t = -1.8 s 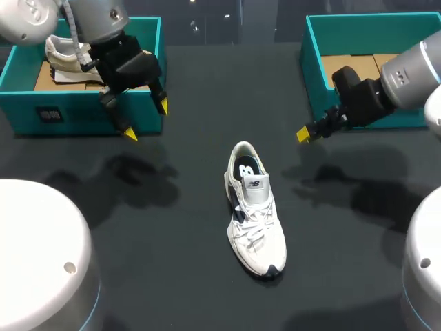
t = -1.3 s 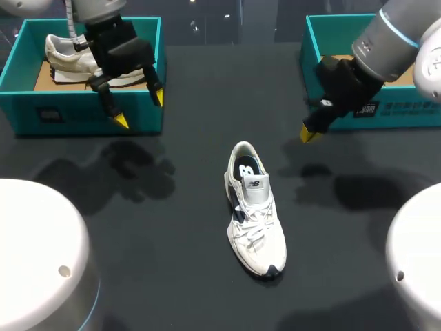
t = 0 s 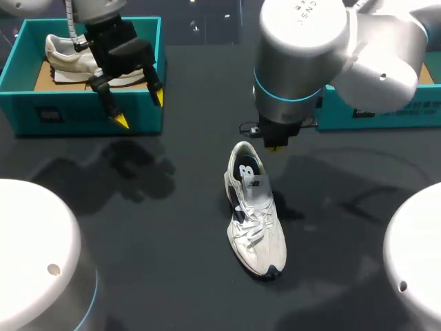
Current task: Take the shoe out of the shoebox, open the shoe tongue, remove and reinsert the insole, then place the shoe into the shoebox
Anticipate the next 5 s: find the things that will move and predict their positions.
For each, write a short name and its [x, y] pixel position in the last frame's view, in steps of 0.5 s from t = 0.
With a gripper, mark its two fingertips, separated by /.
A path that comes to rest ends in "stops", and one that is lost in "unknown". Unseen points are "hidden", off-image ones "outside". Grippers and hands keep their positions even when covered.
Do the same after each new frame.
robot's left gripper: [156, 108]/[127, 128] [145, 100]/[115, 120] [142, 98]/[112, 117] stops
robot's right gripper: [272, 149]/[272, 149] [260, 156]/[260, 156] [256, 159]/[257, 159] [248, 170]/[249, 170] [253, 172]/[253, 172] [257, 175]/[257, 175] [260, 183]/[260, 183] [256, 180]/[256, 180] [258, 181]/[258, 181] [250, 178]/[250, 178] [250, 183]/[251, 183]

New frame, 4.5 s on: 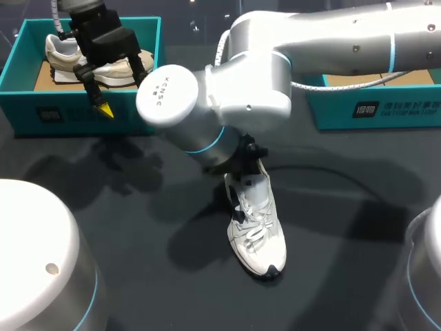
robot's right gripper: [250, 178]/[250, 178] [250, 183]/[251, 183] [251, 185]/[252, 185] [246, 180]/[251, 179] [245, 186]/[260, 182] [235, 190]/[269, 181] [236, 192]/[273, 183] [237, 195]/[275, 187] [240, 206]/[279, 200] [253, 221]/[278, 219] [254, 211]/[271, 208]

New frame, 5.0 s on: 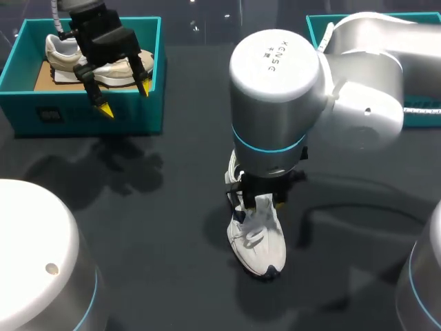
robot's right gripper: [254, 211]/[271, 208] [239, 194]/[254, 190] [238, 190]/[251, 186] [243, 186]/[256, 182] [242, 187]/[254, 183] [239, 177]/[254, 169] [235, 186]/[254, 154] [241, 174]/[242, 139] [235, 167]/[233, 133] [237, 164]/[232, 131] [243, 164]/[238, 133]

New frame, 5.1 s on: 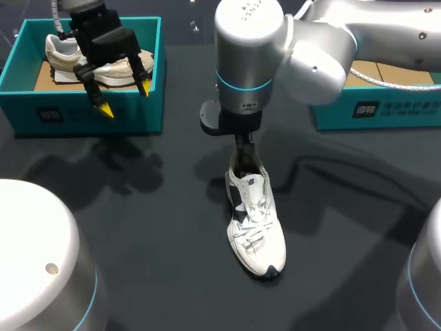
white sneaker with navy accents: [256, 211] [256, 211] [256, 212] [261, 206] [274, 191] [278, 181] [296, 150] [335, 98] [373, 66] [401, 43] [418, 33]
robot's right gripper: [243, 165]/[238, 134] [245, 169]/[240, 140] [244, 167]/[241, 150] [243, 165]/[242, 160] [252, 143]/[251, 139] [261, 129]/[260, 124] [276, 100]/[275, 95] [312, 50]/[311, 45] [332, 44]/[330, 39] outside outside

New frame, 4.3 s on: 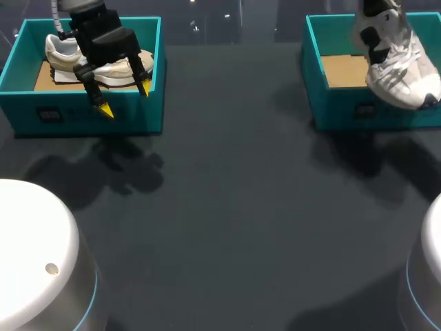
white sneaker with navy accents: [395, 48] [411, 37] [428, 27] [424, 28] [415, 33] [407, 34] [403, 35] [402, 37] [403, 45] [403, 54] [402, 62]
robot's right gripper: [366, 10]/[365, 6] outside outside outside [440, 9]/outside outside outside outside outside outside outside

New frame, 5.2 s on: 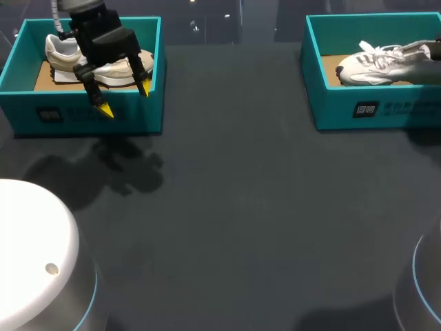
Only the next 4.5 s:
white sneaker with navy accents: [402, 66] [397, 73] [392, 80] [389, 85] stops
robot's right gripper: outside outside outside [438, 86]/outside [436, 90]/outside [431, 90]/outside [427, 86]/outside [422, 74]/outside [422, 65]/outside [425, 65]/outside

